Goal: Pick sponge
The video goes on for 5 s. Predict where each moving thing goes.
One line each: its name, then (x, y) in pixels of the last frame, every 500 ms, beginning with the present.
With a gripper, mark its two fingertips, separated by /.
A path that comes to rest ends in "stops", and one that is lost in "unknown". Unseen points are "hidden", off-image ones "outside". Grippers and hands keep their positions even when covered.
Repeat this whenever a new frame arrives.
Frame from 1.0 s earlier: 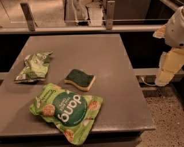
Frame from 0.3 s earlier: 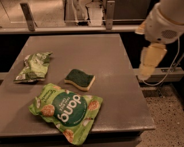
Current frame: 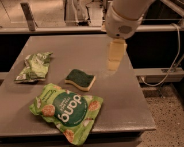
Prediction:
green and yellow sponge: (80, 80) (80, 80) (80, 80) (80, 80) (80, 80) (80, 80) (80, 80) (81, 79) (82, 77) (81, 74) (81, 73)
robot gripper with yellow fingers: (111, 74)/(102, 29) (106, 73)/(96, 27) (105, 74)/(95, 31) (100, 77)/(92, 38) (93, 83)/(88, 47) (85, 89)/(84, 56) (83, 91)/(84, 61) (83, 91)/(85, 65) (84, 90)/(85, 68) (83, 86)/(85, 70) (84, 83)/(85, 72)

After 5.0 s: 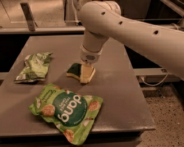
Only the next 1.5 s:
green and yellow sponge: (81, 73) (81, 71) (82, 63) (84, 57)
robot gripper with yellow fingers: (84, 83)/(85, 72) (85, 81)/(85, 71) (88, 74)/(86, 63) (91, 68)/(88, 57)

